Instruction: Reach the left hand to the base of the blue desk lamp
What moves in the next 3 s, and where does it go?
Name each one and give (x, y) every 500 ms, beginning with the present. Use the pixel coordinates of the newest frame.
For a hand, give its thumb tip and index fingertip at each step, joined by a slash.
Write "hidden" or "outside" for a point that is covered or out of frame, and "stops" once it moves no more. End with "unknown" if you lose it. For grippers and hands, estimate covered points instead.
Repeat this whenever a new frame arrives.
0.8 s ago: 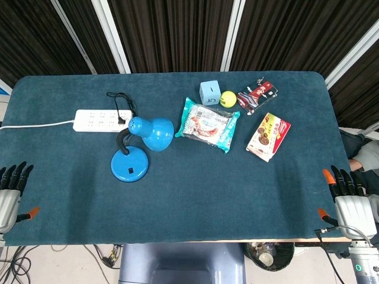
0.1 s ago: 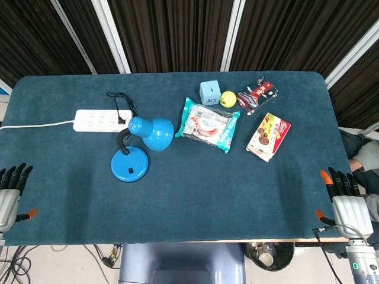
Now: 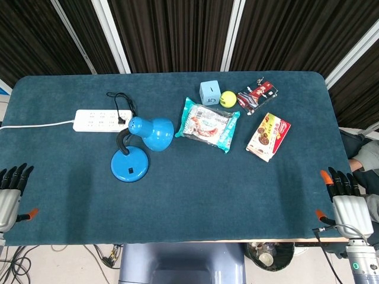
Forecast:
left robot hand: (38, 209)/(33, 166) (57, 190)/(62, 160) (93, 190)/(102, 165) (111, 189)/(120, 165) (118, 192)/(128, 168) (121, 194)/(131, 170) (121, 197)/(131, 171)

